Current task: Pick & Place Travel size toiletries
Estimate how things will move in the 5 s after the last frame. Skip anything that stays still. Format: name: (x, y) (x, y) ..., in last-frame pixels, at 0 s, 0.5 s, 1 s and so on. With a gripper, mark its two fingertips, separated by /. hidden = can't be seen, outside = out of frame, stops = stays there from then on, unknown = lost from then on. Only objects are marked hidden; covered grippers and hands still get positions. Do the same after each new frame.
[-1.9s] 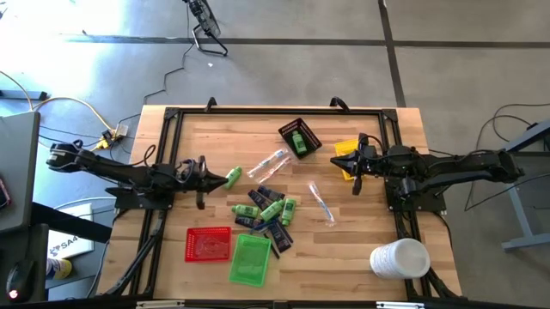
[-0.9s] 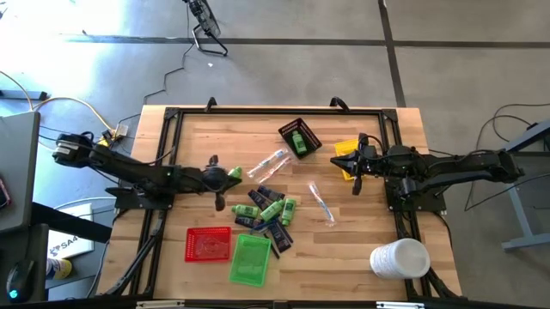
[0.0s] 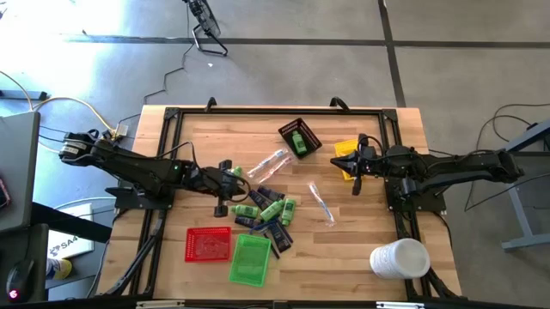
robot's left gripper: (245, 192)/(245, 193) (245, 187)/(245, 191) (246, 180)/(246, 195) (249, 181)/(249, 197) (262, 175)/(261, 190) (272, 177)/(269, 192) (271, 185)/(268, 198) (267, 184)/(264, 197) (263, 182)/(261, 196) stops

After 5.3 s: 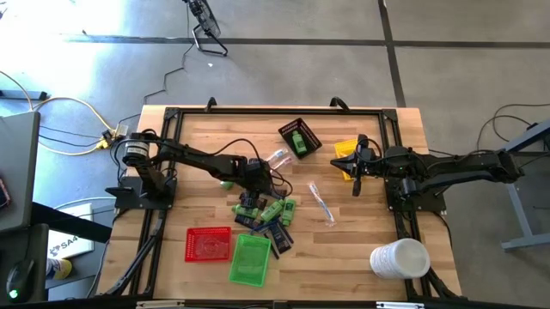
dark toiletry tube: (273, 192) (274, 192) (276, 188) (260, 188) (237, 217) (217, 236) (208, 243) stops
robot's left gripper: (263, 185)/(262, 192) (264, 185)/(262, 192) (265, 182)/(263, 189) (245, 183)/(244, 191) (223, 210)/(222, 218) (200, 234)/(200, 243) (195, 238)/(196, 246) (194, 241)/(196, 249) (193, 240)/(196, 248) stops

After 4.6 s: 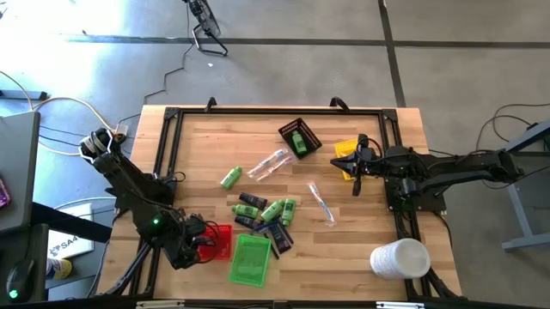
robot's left gripper: (195, 237)/(197, 245) (195, 239)/(199, 246) (210, 223)/(213, 231) (223, 199)/(228, 207) (232, 194)/(237, 202) (244, 186)/(248, 193) (255, 173)/(258, 181) (268, 167)/(269, 175) (257, 175)/(258, 183) (254, 178)/(255, 186) (246, 176)/(248, 183)

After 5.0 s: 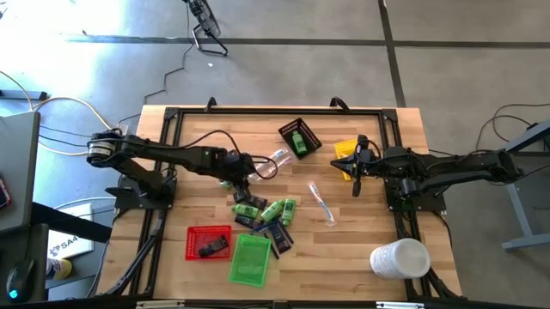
robot's left gripper: (247, 176)/(249, 183) (246, 169)/(250, 176) (247, 170)/(251, 176) (237, 165)/(245, 176) (228, 169)/(236, 180) (224, 174)/(232, 184) (218, 181)/(226, 190) (217, 178)/(225, 189) (217, 176)/(222, 188) (222, 173)/(223, 186) (218, 164)/(219, 178)

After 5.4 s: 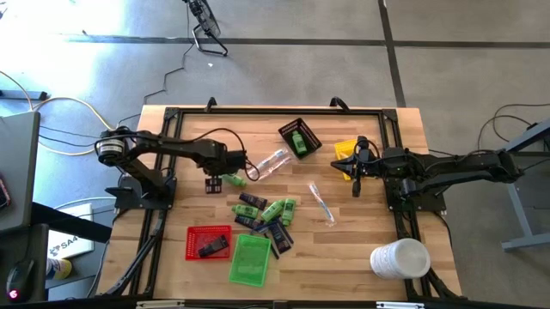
small green bottle: (234, 179) (235, 179) (235, 179) (235, 179) (235, 179) (235, 179) (235, 179) (236, 179) (240, 176) (241, 170) (243, 156)
robot's left gripper: (215, 165)/(215, 178) (237, 164)/(235, 179) (235, 170)/(231, 183) (234, 171)/(230, 184) (235, 171)/(231, 184) (232, 173)/(228, 186) (231, 175)/(229, 186) (230, 176)/(229, 185) (232, 174)/(231, 183) (235, 170)/(234, 179) (240, 156)/(240, 165)
robot's right gripper: (331, 164)/(331, 164) (332, 166)/(332, 166) (332, 166)/(332, 166) (332, 166)/(332, 166) (332, 166)/(332, 166) (332, 166)/(332, 165) (331, 165)/(331, 165) (331, 165)/(331, 165) (331, 165)/(331, 165) (333, 171)/(333, 171) (338, 173)/(338, 173)

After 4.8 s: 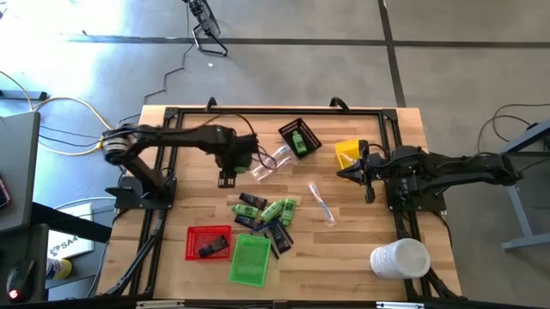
small green bottle: (239, 166) (249, 142) (259, 141) (261, 135) (264, 140) (267, 146) (268, 148) stops
robot's left gripper: (232, 166)/(232, 174) (248, 140)/(249, 149) (261, 140)/(262, 149) (262, 132)/(264, 141) (267, 147)/(269, 156) (270, 146)/(271, 156) stops
robot's right gripper: (337, 174)/(337, 174) (338, 173)/(338, 173) (330, 168)/(330, 168) (313, 151)/(313, 151) (298, 158)/(298, 158) (285, 158)/(287, 150) (268, 161)/(271, 145) (263, 158)/(265, 145) stops

